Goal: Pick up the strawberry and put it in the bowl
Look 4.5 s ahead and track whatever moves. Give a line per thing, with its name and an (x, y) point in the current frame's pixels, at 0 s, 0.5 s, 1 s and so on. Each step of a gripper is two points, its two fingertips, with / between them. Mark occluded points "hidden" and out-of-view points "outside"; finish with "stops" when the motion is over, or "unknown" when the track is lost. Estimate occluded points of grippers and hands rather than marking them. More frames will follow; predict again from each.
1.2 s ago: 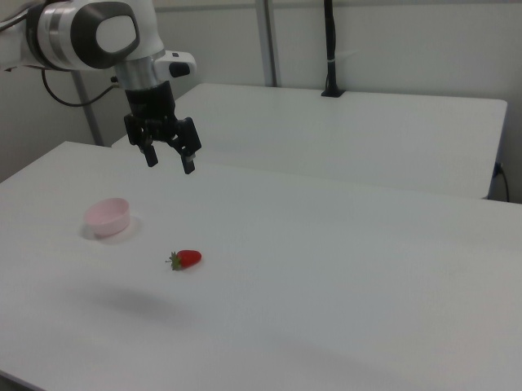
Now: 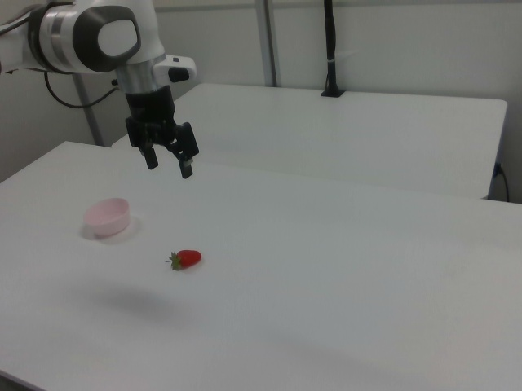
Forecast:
red strawberry: (185, 259) (185, 259) (185, 257) (181, 246) (178, 235) (165, 225) (137, 219) (110, 212) (108, 214) (113, 218)
gripper: (188, 177)/(157, 169) (187, 209)/(161, 197) (191, 256)/(173, 240) (193, 267)/(178, 252) (190, 260)/(182, 252) (161, 213)/(151, 207) (117, 205)/(105, 201) (112, 213)/(100, 209) (117, 215)/(99, 209) (124, 184)/(98, 176)

